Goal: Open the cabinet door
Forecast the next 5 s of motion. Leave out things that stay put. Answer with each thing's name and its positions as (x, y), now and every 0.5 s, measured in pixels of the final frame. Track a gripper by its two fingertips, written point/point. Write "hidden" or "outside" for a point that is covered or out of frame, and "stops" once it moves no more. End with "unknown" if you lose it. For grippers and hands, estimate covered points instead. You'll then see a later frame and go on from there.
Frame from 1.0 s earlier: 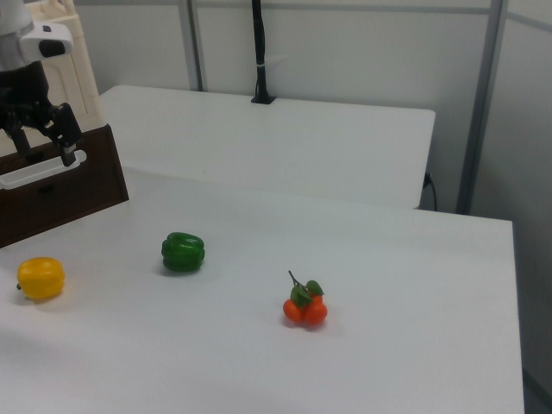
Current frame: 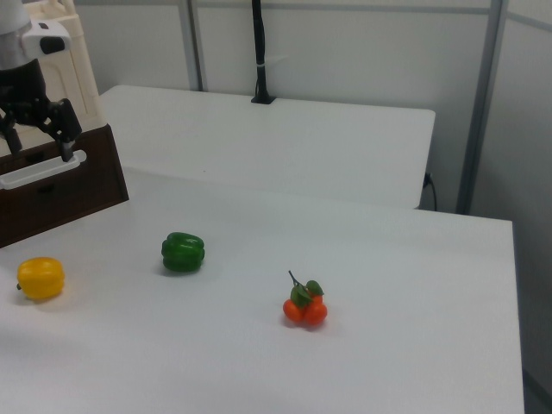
cream cabinet door: (33, 91) (33, 91) (33, 91) (33, 91) (33, 91) (33, 91) (33, 91) (33, 93) (40, 97) (51, 103) (62, 109)
gripper: (68, 159)/(20, 152) (18, 138)/outside outside outside outside outside outside outside outside outside (62, 139)/(40, 141)

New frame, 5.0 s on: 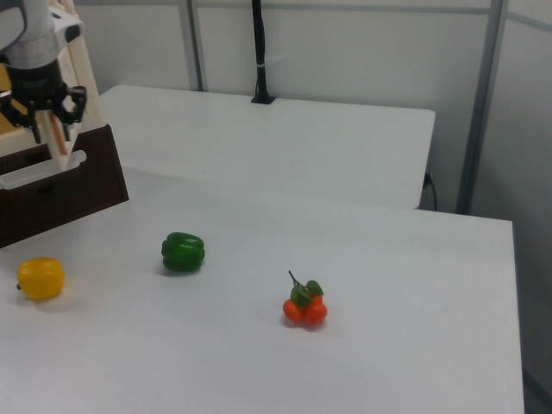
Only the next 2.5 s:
cream cabinet door: (63, 110) (82, 107) (92, 104) stops
gripper: (66, 139)/(41, 141) (125, 120)/(76, 126) (157, 107)/(110, 114) (164, 112)/(116, 118) (117, 149)/(60, 144) (62, 154)/(20, 139)

